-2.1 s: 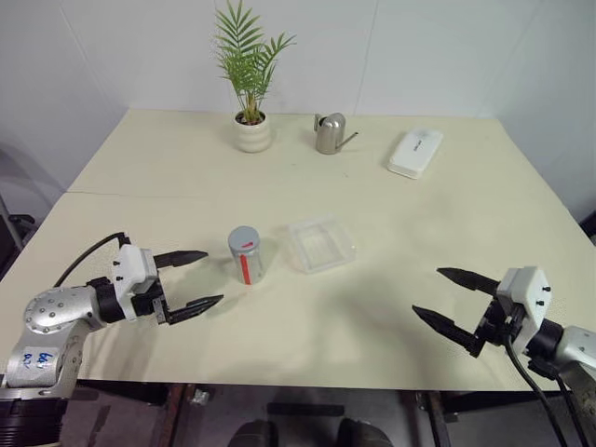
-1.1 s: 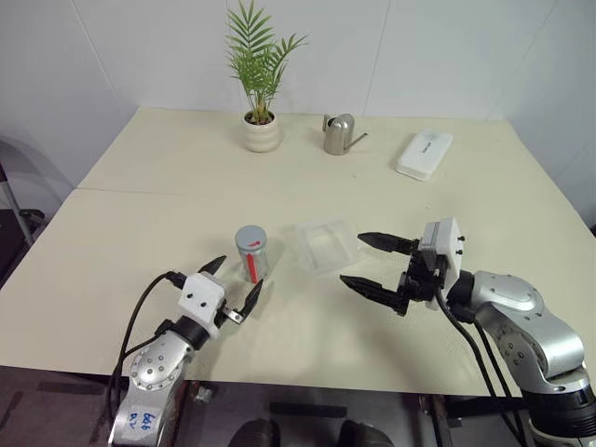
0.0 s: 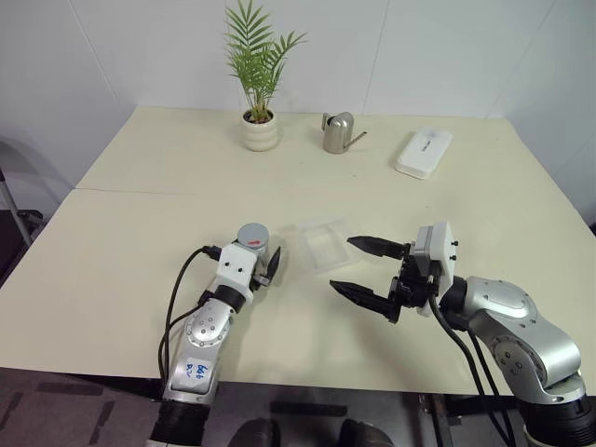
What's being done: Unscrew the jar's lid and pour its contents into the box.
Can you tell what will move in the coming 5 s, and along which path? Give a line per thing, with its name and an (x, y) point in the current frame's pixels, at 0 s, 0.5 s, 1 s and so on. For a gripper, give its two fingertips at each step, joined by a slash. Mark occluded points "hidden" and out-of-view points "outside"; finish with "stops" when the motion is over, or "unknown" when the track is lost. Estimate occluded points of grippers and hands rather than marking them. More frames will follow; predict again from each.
silver jar with red stripe: (255, 255) (254, 249) (263, 249) (277, 258) (278, 257) (281, 261) (279, 267) (275, 267) (273, 248) (275, 246) (274, 240)
gray lid with red arrow: (253, 237) (251, 230) (259, 227) (274, 235) (276, 234) (279, 238) (279, 246) (275, 246) (271, 226) (273, 223) (271, 217)
left gripper: (243, 236)/(280, 246) (248, 231)/(273, 241) (265, 233)/(285, 252) (279, 243)/(296, 264) (280, 242)/(297, 264) (286, 245)/(300, 269) (289, 251)/(299, 278) (287, 250)/(295, 280) (284, 232)/(296, 257) (286, 229)/(299, 253) (284, 223)/(298, 245)
right gripper: (346, 239)/(329, 281) (332, 222)/(311, 260) (293, 200)/(268, 235) (270, 206)/(245, 243) (270, 214)/(247, 244) (270, 223)/(256, 253) (266, 225)/(269, 268) (261, 216)/(273, 274) (256, 192)/(251, 243) (256, 191)/(249, 240) (286, 187)/(281, 234)

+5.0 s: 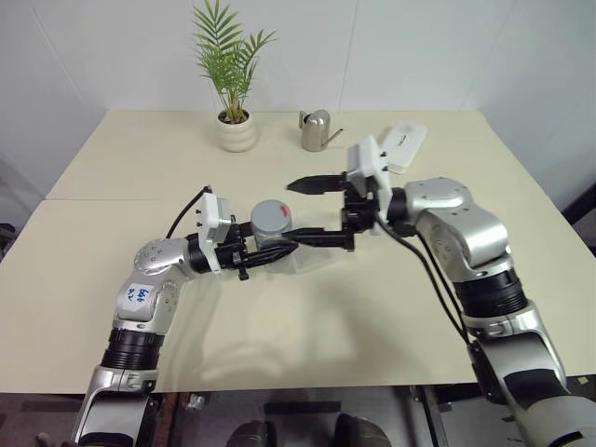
silver jar with red stripe: (274, 240) (272, 242) (273, 245) (273, 244) (271, 249) (271, 249) (273, 249) (273, 249) (271, 247) (270, 233) (280, 199)
gray lid with red arrow: (271, 217) (269, 220) (270, 223) (271, 221) (267, 226) (269, 226) (271, 227) (303, 225) (377, 230) (413, 258) (419, 260)
left gripper: (284, 223)/(298, 245) (283, 224)/(297, 248) (284, 228)/(298, 251) (284, 227)/(298, 250) (280, 231)/(294, 254) (281, 231)/(295, 255) (283, 232)/(296, 256) (282, 231)/(296, 255) (281, 229)/(295, 253) (281, 218)/(293, 239) (290, 186)/(298, 206)
right gripper: (286, 187)/(281, 234) (310, 175)/(304, 217) (255, 192)/(247, 236) (261, 191)/(251, 235) (306, 187)/(298, 225) (288, 192)/(284, 231) (259, 207)/(254, 245) (292, 209)/(285, 234) (375, 216)/(359, 232) (422, 235)/(395, 253) (419, 211)/(397, 244)

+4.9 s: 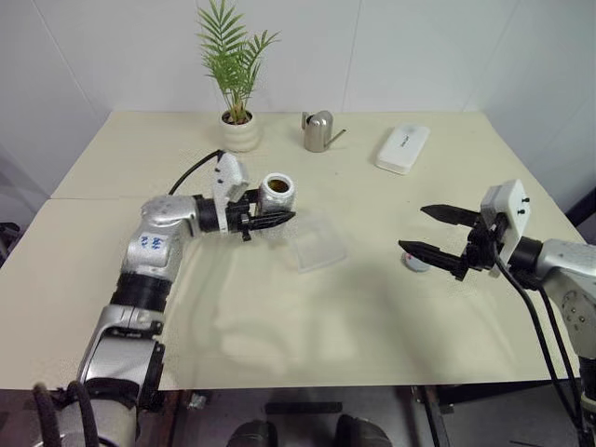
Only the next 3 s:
silver jar with red stripe: (276, 206) (295, 173) (307, 167) (303, 177) (245, 196) (188, 214) (144, 232)
left gripper: (286, 195)/(296, 213) (307, 153)/(304, 179) (332, 160)/(315, 160) (327, 172)/(310, 171) (256, 187)/(258, 187) (186, 202)/(206, 203) (131, 217)/(165, 219)
right gripper: (420, 209)/(399, 242) (413, 220)/(389, 251) (409, 220)/(384, 249) (405, 220)/(381, 248) (391, 220)/(370, 251) (376, 220)/(358, 254) (365, 221)/(349, 257)

